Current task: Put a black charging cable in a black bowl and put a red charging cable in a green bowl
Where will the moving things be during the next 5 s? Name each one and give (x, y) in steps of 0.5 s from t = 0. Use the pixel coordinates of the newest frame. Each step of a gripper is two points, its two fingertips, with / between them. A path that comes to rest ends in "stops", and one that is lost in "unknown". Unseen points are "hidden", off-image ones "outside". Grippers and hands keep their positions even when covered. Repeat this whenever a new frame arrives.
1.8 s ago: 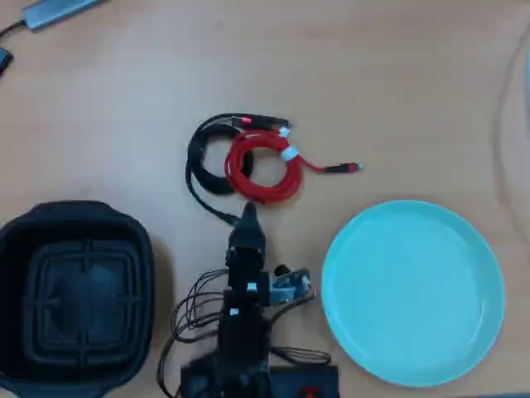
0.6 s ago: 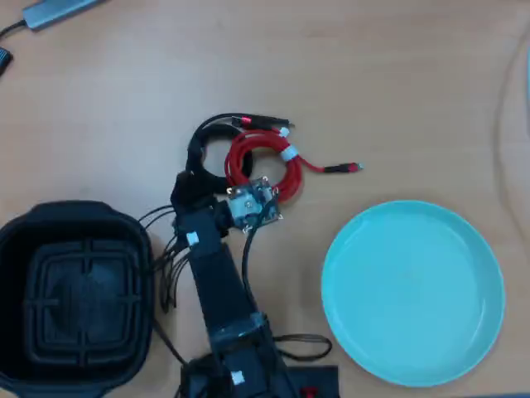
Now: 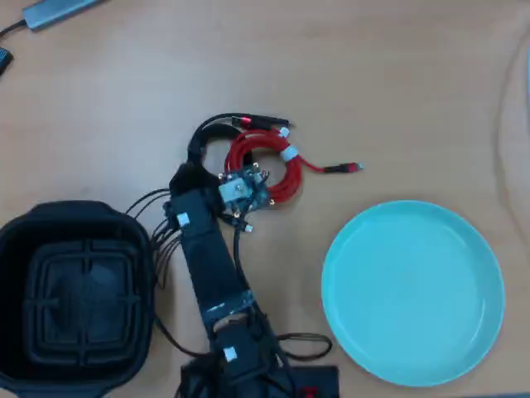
black coiled charging cable: (224, 162) (224, 162) (224, 162) (224, 162) (224, 162) (206, 160) (189, 159) (169, 161) (134, 179) (100, 198) (60, 245)
gripper: (189, 175)/(201, 223) (199, 168)/(196, 212) (212, 170)/(197, 211) (211, 172)/(196, 210) (216, 171)/(200, 207) (204, 201)/(202, 205) (193, 200)/(191, 204) (172, 188)/(171, 191) (164, 184)/(164, 187) (123, 221)/(125, 224) (80, 285)/(82, 287)

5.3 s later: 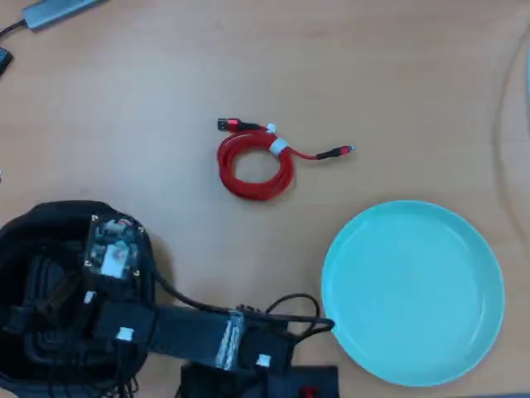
black coiled charging cable: (35, 278) (51, 282) (68, 287) (79, 290) (86, 292) stops
black square bowl: (73, 299) (73, 299) (78, 295) stops
gripper: (54, 298)/(57, 300) (76, 300)/(78, 301) (102, 297)/(104, 298) (81, 280)/(105, 298) (116, 217)/(131, 242) (208, 172)/(206, 200) (231, 186)/(221, 211) (231, 178)/(223, 204) (237, 175)/(227, 199) (242, 188)/(227, 209) (227, 203)/(226, 205)

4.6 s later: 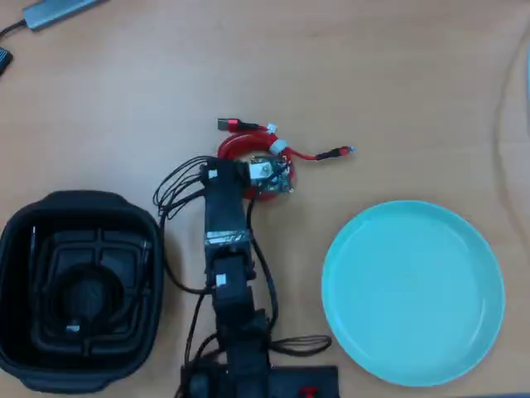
red coiled charging cable: (263, 160) (253, 167) (254, 173) (300, 192) (345, 235) (364, 255) (383, 275) (392, 275) (397, 277) stops
gripper: (241, 186)/(226, 208) (227, 203)/(226, 205) (227, 187)/(227, 187) (277, 202)/(277, 202) (322, 234)/(322, 234) (354, 256)/(354, 256) (359, 265)/(358, 264) (359, 267)/(357, 266) (377, 267)/(356, 262) (376, 226)/(349, 226) (281, 178)/(269, 197)

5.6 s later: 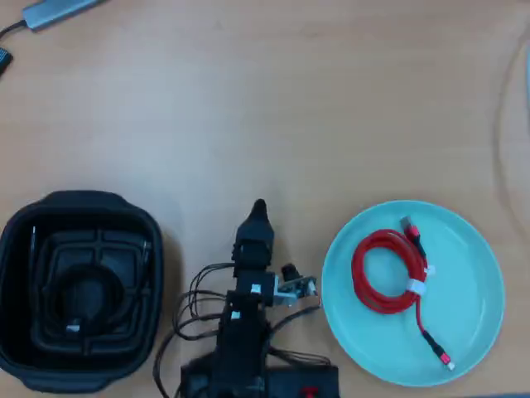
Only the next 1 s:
gripper: (259, 218)/(255, 233) (253, 232)/(250, 250) (252, 243)/(249, 262)

